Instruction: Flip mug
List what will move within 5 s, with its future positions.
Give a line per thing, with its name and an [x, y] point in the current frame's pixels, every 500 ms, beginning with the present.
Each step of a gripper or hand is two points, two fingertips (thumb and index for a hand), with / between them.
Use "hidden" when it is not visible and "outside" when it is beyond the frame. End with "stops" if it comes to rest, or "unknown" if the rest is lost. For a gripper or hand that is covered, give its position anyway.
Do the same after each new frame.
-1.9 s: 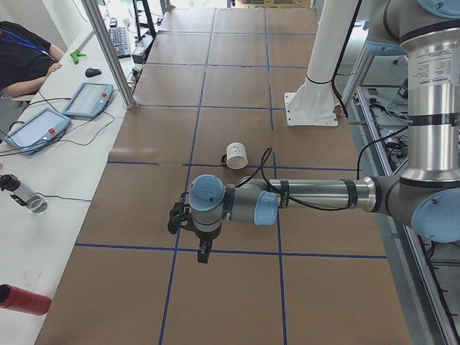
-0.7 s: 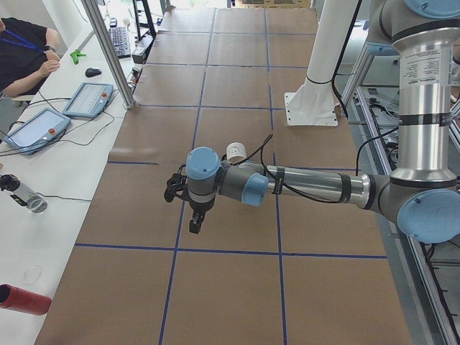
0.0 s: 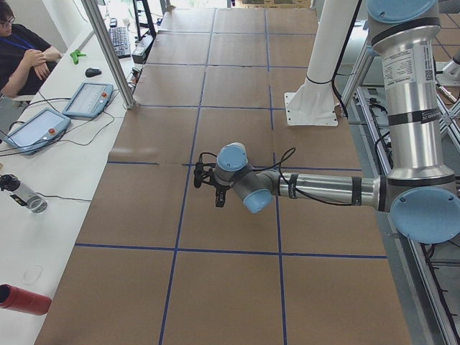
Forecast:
white mug with black handle: [236, 155] [236, 155] [236, 155] [236, 154] [235, 153] [233, 145] [228, 130] [221, 111] [214, 93] [217, 95] [221, 98]
robot's left gripper: [218, 201]/[220, 180] [234, 181]/[232, 161] [234, 166]/[231, 147] [233, 160]/[231, 142] [234, 154]/[234, 142] [235, 141]/[235, 140] [229, 123]/[229, 122] [218, 104]/[217, 103] [209, 88]/[209, 87] [208, 92]/[207, 92] [218, 98]/[217, 98]

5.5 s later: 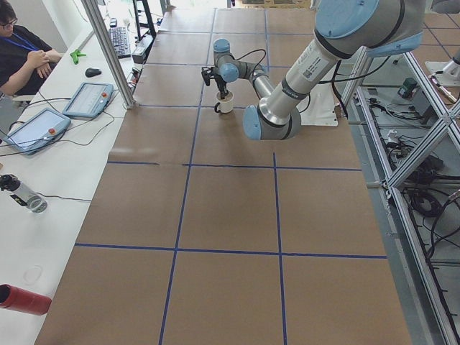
human hand on the left: [42, 51]/[50, 57] [42, 51]/[50, 57] [42, 51]/[50, 57] [43, 51]/[50, 57] [43, 51]/[50, 58] [43, 52]/[50, 58] [44, 51]/[51, 57] [45, 49]/[52, 55] [45, 43]/[51, 48] [46, 37]/[51, 40] [46, 34]/[50, 35]
human hand on the right: [50, 68]/[47, 77] [50, 68]/[47, 77] [50, 68]/[47, 77] [50, 68]/[47, 77] [50, 68]/[47, 77] [50, 68]/[47, 77] [49, 66]/[47, 75] [49, 64]/[47, 72] [45, 46]/[45, 50] [41, 28]/[42, 27] [39, 17]/[41, 12]
robot's left gripper: [223, 99]/[222, 98] [226, 99]/[221, 87] [220, 100]/[219, 86] [198, 142]/[205, 128] [187, 203]/[197, 184] [200, 238]/[209, 215] [202, 241]/[211, 217] [203, 246]/[211, 222] [206, 251]/[213, 226] stops

